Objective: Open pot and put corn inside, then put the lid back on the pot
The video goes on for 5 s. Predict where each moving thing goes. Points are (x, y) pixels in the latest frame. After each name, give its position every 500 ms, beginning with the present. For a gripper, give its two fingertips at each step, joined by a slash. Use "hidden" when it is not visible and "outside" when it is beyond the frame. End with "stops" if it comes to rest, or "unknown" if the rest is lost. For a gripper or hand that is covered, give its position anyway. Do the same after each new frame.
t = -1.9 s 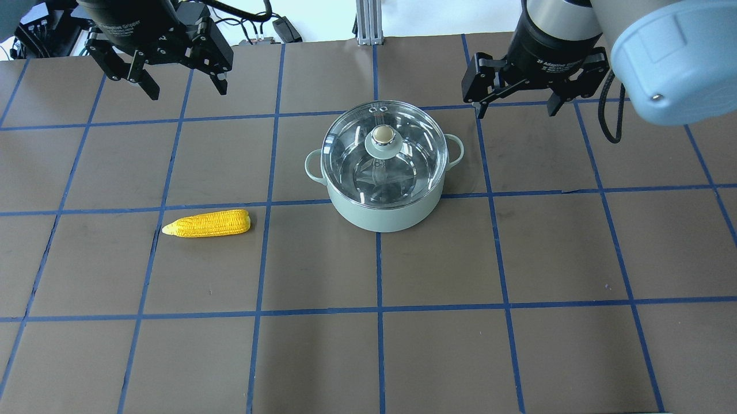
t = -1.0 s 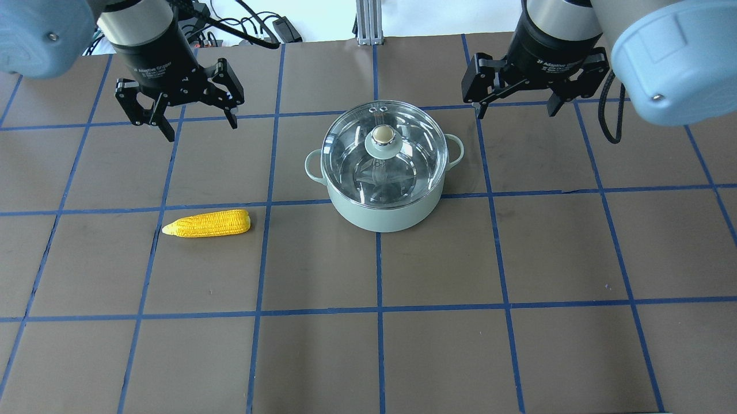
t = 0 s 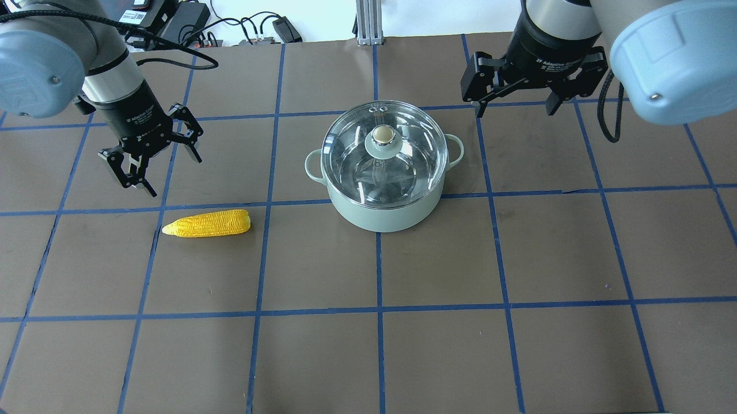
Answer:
robot's left gripper: (155, 193)/(196, 162) (172, 207)/(198, 172) (186, 219)/(200, 182) (196, 237)/(205, 201) (198, 238)/(205, 203) (200, 239)/(207, 205) (204, 244)/(211, 211) (208, 241)/(211, 217) (208, 235)/(209, 220) stops
robot's right gripper: (481, 110)/(546, 107) (481, 110)/(546, 108) (482, 106)/(547, 103) (434, 63)/(492, 69) (370, 95)/(419, 99) (359, 121)/(405, 121) (369, 129)/(411, 128) (371, 131)/(408, 129) (372, 132)/(405, 131) (370, 134)/(401, 133) (373, 135)/(399, 134)

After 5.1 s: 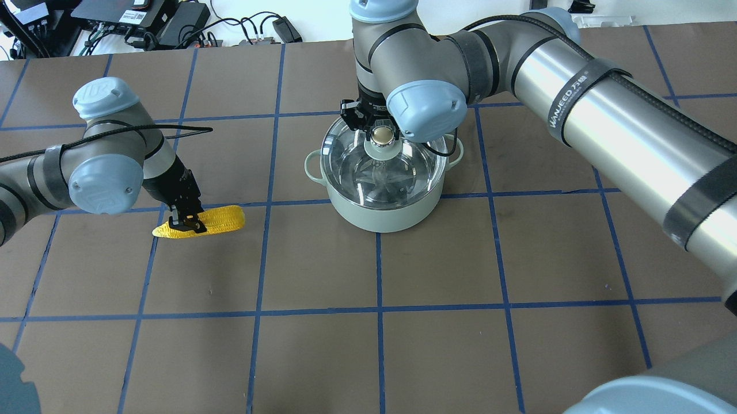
yellow corn cob: (200, 222) (184, 184) (197, 156) (252, 117) (297, 114) (341, 119) (385, 124) (386, 132) (384, 140) (382, 148) (383, 157)
glass pot lid: (383, 153) (393, 141) (442, 116) (520, 109) (534, 113) (537, 118) (540, 124) stops
robot's left gripper: (204, 232)/(205, 220) (187, 193)/(186, 182) (191, 169)/(191, 157) (244, 131)/(244, 118) (330, 97)/(328, 84) (382, 108)/(380, 95) (390, 131)/(388, 118) (388, 136)/(386, 123) (386, 145)/(384, 132) (384, 157)/(382, 144) (384, 164)/(381, 143)
robot's right gripper: (374, 135)/(398, 135) (375, 123)/(400, 122) (437, 87)/(467, 87) (514, 75)/(549, 75) (527, 82)/(562, 81) (528, 87)/(563, 86) (527, 91)/(561, 90) stops

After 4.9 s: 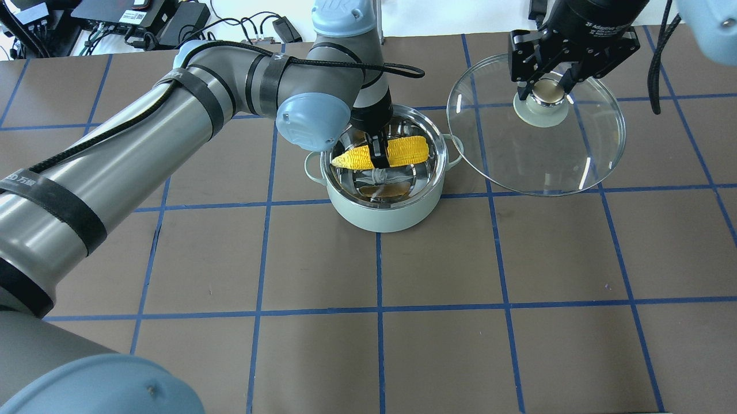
yellow corn cob: (381, 153) (387, 168) stops
glass pot lid: (536, 124) (536, 124) (539, 121) (520, 108) (442, 115) (393, 125) (388, 139) (383, 150) stops
robot's left gripper: (384, 164)/(381, 144) (380, 164)/(375, 127) (347, 148)/(344, 108) (287, 121)/(296, 76) (240, 105)/(271, 58) (187, 89)/(240, 56) (160, 92)/(222, 74) (116, 88)/(183, 81) (124, 105)/(192, 99) (136, 107)/(201, 105) (136, 109)/(201, 107)
robot's right gripper: (524, 92)/(558, 91) (524, 92)/(558, 91) (528, 90)/(562, 88) (510, 77)/(543, 75) (400, 89)/(428, 88) (378, 107)/(403, 107) (375, 121)/(400, 121) (373, 130)/(398, 130) stops

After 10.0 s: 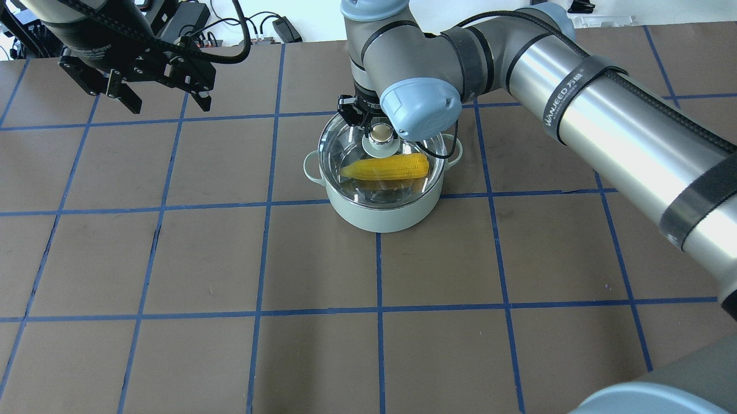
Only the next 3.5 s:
robot's right gripper: (373, 132)/(398, 133) (377, 137)/(401, 137) (376, 135)/(400, 135) (368, 121)/(415, 122) (439, 107)/(497, 107) (494, 121)/(559, 118) stops

